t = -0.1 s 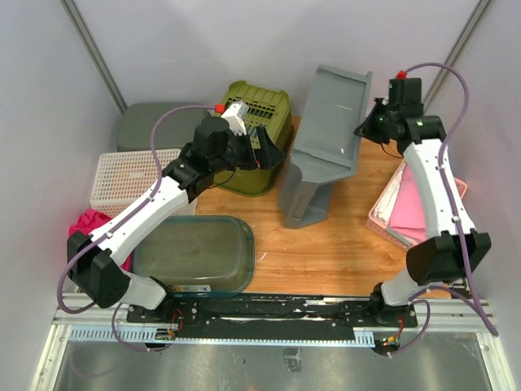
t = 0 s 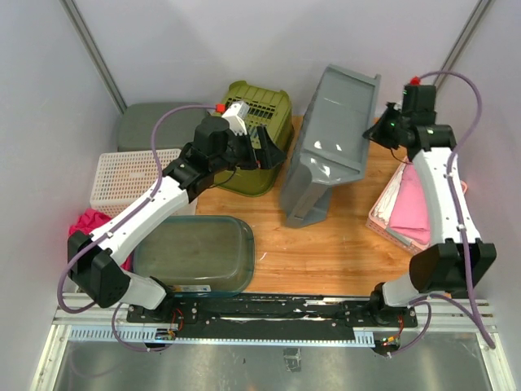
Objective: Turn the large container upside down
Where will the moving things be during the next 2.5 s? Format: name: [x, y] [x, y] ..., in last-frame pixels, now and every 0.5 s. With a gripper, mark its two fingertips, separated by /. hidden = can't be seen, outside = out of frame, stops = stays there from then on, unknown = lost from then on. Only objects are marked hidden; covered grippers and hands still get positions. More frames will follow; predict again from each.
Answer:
large grey plastic container: [329, 145] [329, 149] [328, 152] [327, 158] [329, 166] [329, 166]
robot's left gripper: [262, 155]/[285, 155] [262, 152]/[285, 154] [253, 156]/[275, 159] [261, 167]/[282, 170] [251, 168]/[275, 171] [235, 158]/[260, 164]
robot's right gripper: [367, 136]/[369, 137] [384, 152]/[385, 153] [375, 165]/[376, 166] [371, 181]/[375, 186] [392, 160]/[409, 173] [416, 99]/[444, 110]

